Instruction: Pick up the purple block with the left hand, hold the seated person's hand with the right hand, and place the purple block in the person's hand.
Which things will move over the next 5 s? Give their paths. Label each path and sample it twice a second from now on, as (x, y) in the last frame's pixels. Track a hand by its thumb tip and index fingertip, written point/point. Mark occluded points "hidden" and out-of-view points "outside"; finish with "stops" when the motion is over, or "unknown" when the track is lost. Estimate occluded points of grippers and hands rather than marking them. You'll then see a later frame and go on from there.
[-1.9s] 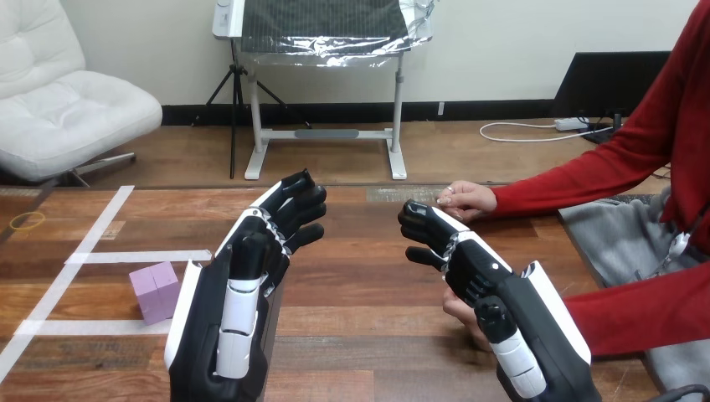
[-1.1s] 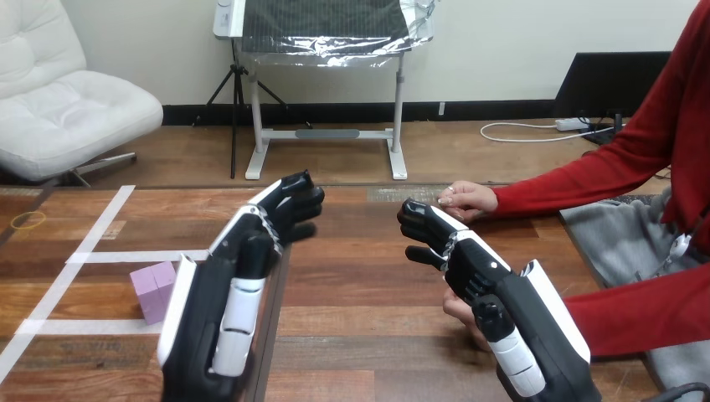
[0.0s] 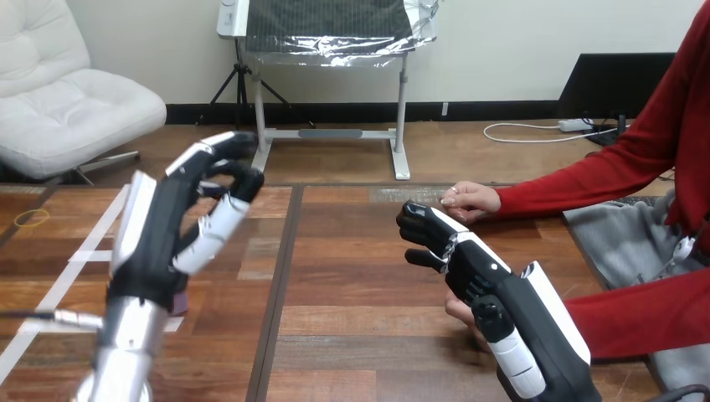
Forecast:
purple block: (161, 291) (162, 291) (163, 291) (163, 291) (162, 291) (154, 291) (143, 291) stops
left robot hand: (257, 173)/(256, 139) (254, 177)/(235, 144) (250, 187)/(220, 156) (244, 211)/(213, 181) (227, 236)/(191, 207) (212, 260)/(171, 230) (199, 283)/(154, 252) (196, 289)/(148, 261) (190, 295)/(151, 261) (184, 302)/(154, 260) (182, 300)/(157, 258)

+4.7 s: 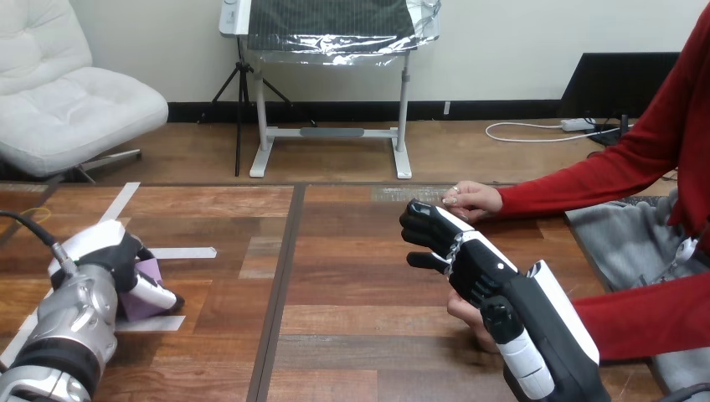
purple block: (142, 290) (143, 288) (144, 287) (153, 275) (167, 265) (180, 256) (196, 250) (222, 260) (247, 270) (262, 265) (259, 236)
left robot hand: (182, 304)/(155, 260) (182, 296)/(159, 257) (182, 289)/(162, 254) (189, 276)/(166, 243) (202, 267)/(178, 233) (216, 257)/(189, 222) (232, 252)/(203, 215) (258, 260)/(227, 225) (283, 269)/(251, 234) (298, 264)/(264, 228) (298, 238)/(260, 197)
right robot hand: (491, 300)/(409, 205) (491, 300)/(409, 205) (491, 300)/(409, 205) (495, 295)/(413, 202) (492, 288)/(422, 201) (488, 281)/(431, 201) (487, 279)/(444, 202) (494, 295)/(471, 212) (500, 312)/(497, 222) (513, 317)/(522, 224) (537, 304)/(545, 216)

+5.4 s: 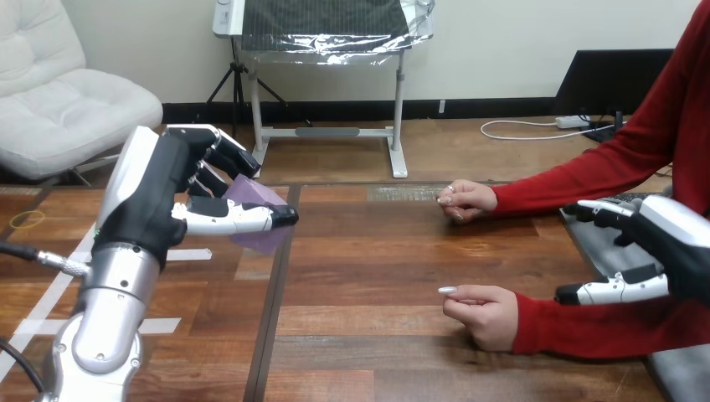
purple block: (256, 213) (260, 210) (259, 205) (259, 205) (256, 202) stops
left robot hand: (297, 217)/(257, 172) (300, 213)/(260, 169) (297, 207)/(256, 163) (298, 207)/(256, 163) (296, 203)/(254, 160) stops
right robot hand: (556, 294)/(562, 209) (559, 306)/(557, 211) (570, 351)/(554, 260) (570, 358)/(556, 273) (570, 361)/(556, 278) (571, 352)/(551, 274) (565, 347)/(551, 271) (558, 342)/(550, 267) (552, 339)/(549, 264) stops
human hand on the left: (439, 290)/(444, 308) (439, 290)/(444, 308) (439, 291)/(445, 308) (440, 291)/(446, 308) (442, 294)/(447, 308) (437, 298)/(443, 310) (433, 299)/(439, 311) (429, 301)/(436, 311) (426, 301)/(433, 311) (424, 297)/(432, 308) (422, 294)/(431, 305)

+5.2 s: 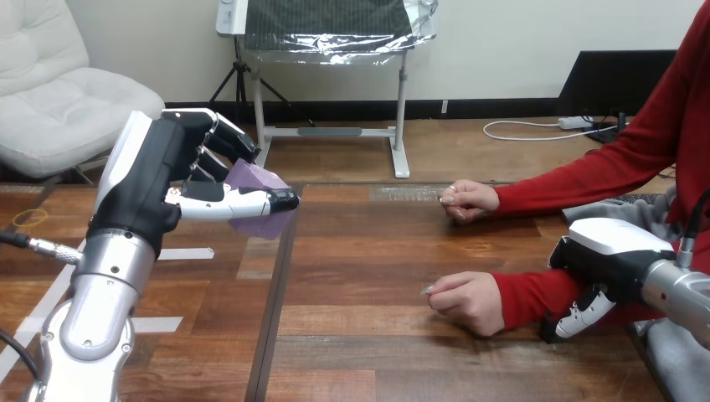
purple block: (260, 198) (262, 193) (264, 204) (268, 221) (282, 239) (304, 248) (330, 245) (354, 235) (371, 225) (379, 219) (380, 218)
left robot hand: (298, 200)/(257, 155) (298, 191)/(256, 149) (297, 199)/(256, 164) (299, 213)/(260, 184) (311, 229)/(274, 203) (332, 237)/(296, 213) (357, 233)/(322, 209) (383, 225)/(347, 200) (402, 217)/(366, 190) (411, 210)/(376, 184) (411, 209)/(376, 183)
right robot hand: (546, 336)/(549, 263) (546, 337)/(546, 261) (540, 333)/(542, 256) (531, 324)/(535, 246) (522, 314)/(525, 234) (516, 311)/(520, 229) (511, 310)/(515, 227) (501, 304)/(509, 222) (493, 298)/(504, 217) stops
human hand on the left: (422, 292)/(430, 304) (417, 290)/(426, 309) (409, 275)/(413, 300) (400, 249)/(394, 285) (392, 221)/(374, 272) (386, 209)/(361, 271) (384, 203)/(354, 277) (387, 194)/(352, 278) (385, 191)/(360, 269) (381, 191)/(373, 253) (380, 191)/(372, 252)

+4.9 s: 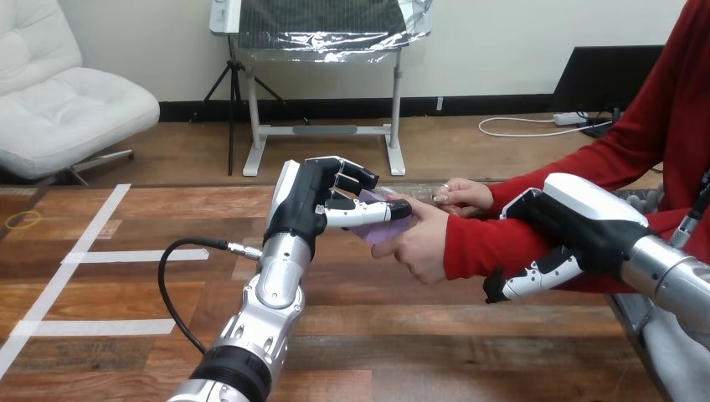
purple block: (379, 218) (381, 218) (386, 219) (389, 220) (386, 223) (384, 229) (386, 240) (390, 244) (411, 254) (437, 267) (457, 273)
left robot hand: (410, 209)/(376, 183) (412, 209)/(378, 184) (416, 210)/(384, 185) (422, 206)/(397, 176) (431, 181)/(408, 149) (430, 165)/(412, 134) (390, 187)/(385, 165) (359, 219)/(363, 201) (332, 214)/(338, 189) (306, 199)/(313, 164) (283, 184)/(292, 138)
right robot hand: (489, 298)/(501, 217) (490, 298)/(502, 217) (492, 299)/(505, 219) (492, 299)/(505, 220) (484, 294)/(496, 223) (478, 288)/(488, 224) (480, 277)/(482, 219) (483, 274)/(486, 219) (477, 270)/(482, 206) (470, 264)/(476, 190) (462, 253)/(461, 164)
human hand on the left: (380, 191)/(372, 252) (381, 191)/(374, 253) (384, 192)/(378, 254) (387, 192)/(380, 254) (387, 197)/(380, 259) (387, 203)/(381, 265) (384, 211)/(385, 277) (387, 214)/(390, 281) (414, 227)/(409, 291) (447, 243)/(431, 303) (469, 252)/(447, 310)

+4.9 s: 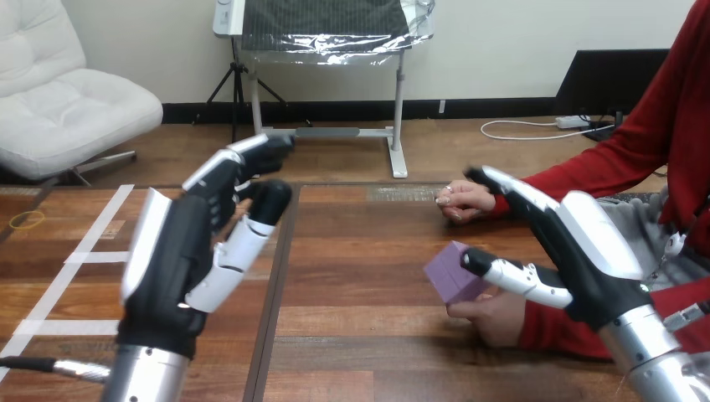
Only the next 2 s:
left robot hand: (285, 184)/(294, 141) (275, 182)/(283, 128) (263, 183)/(277, 124) (247, 180)/(283, 126) (236, 185)/(281, 135)
right robot hand: (462, 258)/(466, 172) (462, 246)/(444, 140) (462, 270)/(429, 152) (477, 279)/(428, 184) (498, 275)/(428, 189)

